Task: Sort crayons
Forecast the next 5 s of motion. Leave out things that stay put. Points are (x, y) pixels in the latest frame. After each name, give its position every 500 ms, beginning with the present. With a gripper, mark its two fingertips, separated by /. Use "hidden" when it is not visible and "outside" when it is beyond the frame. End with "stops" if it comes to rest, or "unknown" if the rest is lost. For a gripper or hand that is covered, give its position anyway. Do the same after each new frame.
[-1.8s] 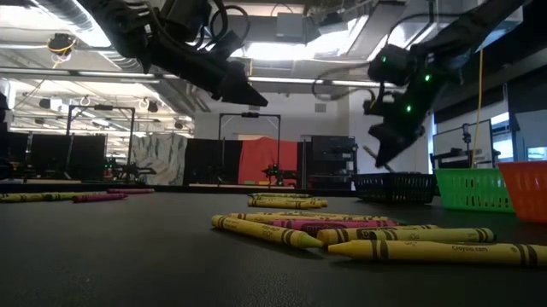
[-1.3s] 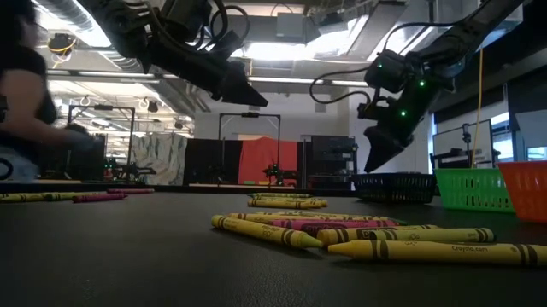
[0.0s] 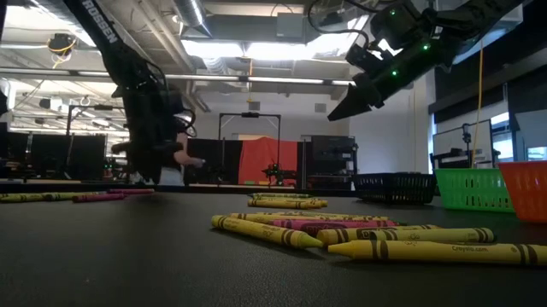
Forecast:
yellow-wrapped crayon: hidden hidden hidden hidden hidden (143, 180) (186, 159) (236, 131) (266, 96) (294, 81) (321, 95)
left gripper: (158, 183)/(146, 181) (158, 181)/(148, 179) (156, 192)/(151, 190) (156, 193)/(153, 191) (155, 193)/(154, 191) (171, 179)/(169, 177) (210, 153)/(207, 151) (255, 116)/(251, 116) (276, 74)/(273, 73) (287, 57)/(285, 56) (284, 75)/(281, 76)
right gripper: (328, 119)/(331, 119) (328, 119)/(331, 119) (328, 119)/(331, 119) (328, 119)/(331, 119) (328, 119)/(331, 119) (326, 116)/(329, 118) (322, 110)/(325, 113) (309, 104)/(315, 111) (289, 83)/(292, 88) (287, 78)/(289, 82) (314, 97)/(317, 99)

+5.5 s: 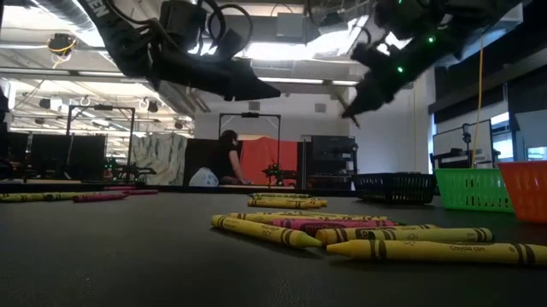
yellow-wrapped crayon: (348, 110) (374, 158) (385, 175) hidden hidden hidden hidden hidden hidden hidden hidden
pink crayon: (140, 192) (140, 192) (140, 192) (140, 192) (140, 192) (140, 192) (140, 192) (144, 193) (154, 186) (205, 159) (250, 111)
left gripper: (280, 94)/(277, 96) (281, 93)/(278, 95) (281, 93)/(278, 95) (278, 115)/(260, 116) (201, 149)/(194, 148) (162, 176)/(154, 173) (150, 189)/(141, 188) (147, 196)/(142, 193) (156, 188)/(152, 186) (206, 159)/(202, 157) (252, 112)/(248, 109)
right gripper: (341, 116)/(344, 116) (372, 164)/(375, 162) (386, 183)/(390, 181) (358, 156)/(362, 155) (344, 146)/(349, 146) (344, 146)/(349, 146) (344, 143)/(347, 145) (344, 143)/(347, 145) (332, 144)/(336, 150) (315, 125)/(318, 133) (300, 96)/(301, 104)

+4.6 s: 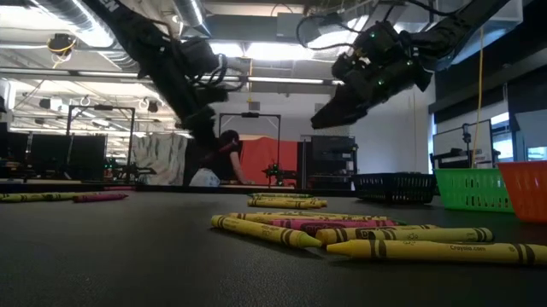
pink crayon: (217, 153) (258, 100) (276, 76) (278, 70) (281, 65) (309, 83) (353, 118) (395, 122) (437, 119) (484, 155) hidden
left gripper: (218, 153)/(214, 151) (260, 101)/(257, 99) (279, 78)/(276, 75) (281, 72)/(279, 69) (284, 66)/(282, 64) (282, 74)/(279, 74) (277, 91)/(273, 93) (276, 97)/(272, 99) (275, 99)/(272, 101) (275, 99)/(272, 101) (270, 111)/(260, 113)
right gripper: (311, 120)/(314, 129) (298, 90)/(298, 98) (289, 71)/(288, 78) (282, 61)/(283, 67) (276, 50)/(277, 55) (299, 71)/(302, 74) (343, 113)/(346, 112) (381, 121)/(385, 119) (419, 120)/(422, 117) (473, 164)/(475, 159) (393, 130)/(398, 129)

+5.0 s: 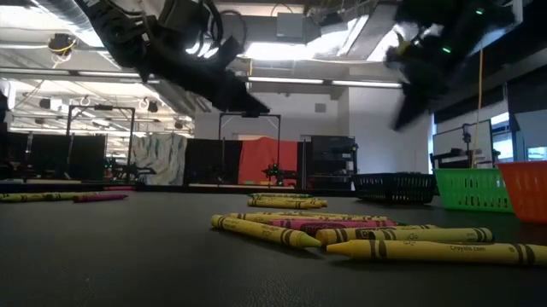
pink crayon: (120, 188) (120, 188) (120, 188) (120, 188) (120, 188) (120, 189) (117, 190) (113, 190) (112, 190) (116, 188) (151, 164)
left gripper: (270, 111)/(260, 113) (210, 136)/(200, 134) (150, 160)/(141, 155) (140, 177)/(130, 173) (138, 192)/(132, 187) (136, 194)/(132, 191) (123, 193)/(119, 190) (107, 193)/(104, 189) (100, 193)/(97, 189) (109, 190)/(108, 187) (151, 166)/(150, 163)
right gripper: (393, 130)/(398, 129) (361, 111)/(365, 112) (328, 92)/(331, 95) (327, 94)/(329, 97) (325, 97)/(328, 99) (323, 94)/(325, 96) (322, 94)/(324, 97) (321, 94)/(324, 98) (320, 93)/(323, 96) (318, 92)/(321, 96) (311, 92)/(312, 98)

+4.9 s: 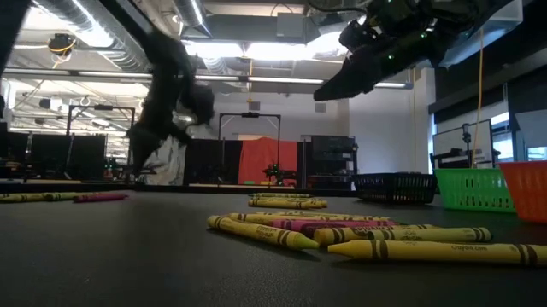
pink crayon: (137, 175) (208, 119) (263, 80) (283, 70) (285, 69) (289, 74) (362, 100) (449, 132) (509, 160) hidden hidden
left gripper: (137, 177)/(135, 173) (210, 125)/(208, 122) (268, 90)/(265, 86) (290, 82)/(287, 78) (292, 80)/(289, 76) (293, 82)/(290, 77) (287, 93)/(283, 91) (281, 103)/(277, 105) (282, 102)/(278, 105) (279, 108)/(274, 109) (248, 137)/(243, 136)
right gripper: (314, 94)/(315, 100) (299, 83)/(300, 89) (285, 69)/(286, 75) (278, 61)/(279, 67) (279, 63)/(281, 69) (282, 68)/(285, 73) (353, 99)/(356, 99) (438, 136)/(442, 131) (495, 166)/(498, 162) (464, 145)/(468, 143) (342, 73)/(344, 78)

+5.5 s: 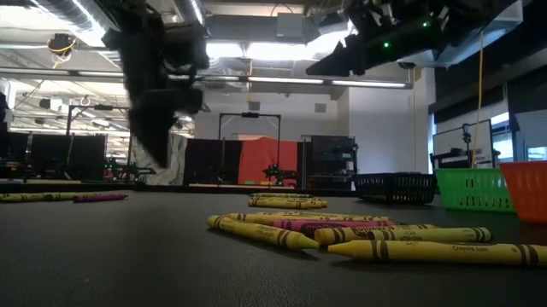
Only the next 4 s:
pink crayon: (100, 198) (100, 198) (98, 198) (156, 148) (213, 99) (271, 49) (287, 53) (304, 56) (320, 60)
left gripper: (166, 168)/(162, 165) (111, 187)/(103, 184) (110, 201)/(107, 198) (165, 150)/(162, 146) (220, 98)/(217, 95) (275, 47)/(273, 44) (278, 50)/(275, 49) (280, 53)/(277, 54) (283, 56)/(279, 59)
right gripper: (306, 69)/(309, 73) (309, 79)/(312, 83) (309, 78)/(312, 82) (302, 74)/(305, 78) (295, 70)/(299, 74) (289, 66)/(292, 71) (298, 67)/(301, 71) (307, 67)/(309, 71) (315, 68)/(318, 72)

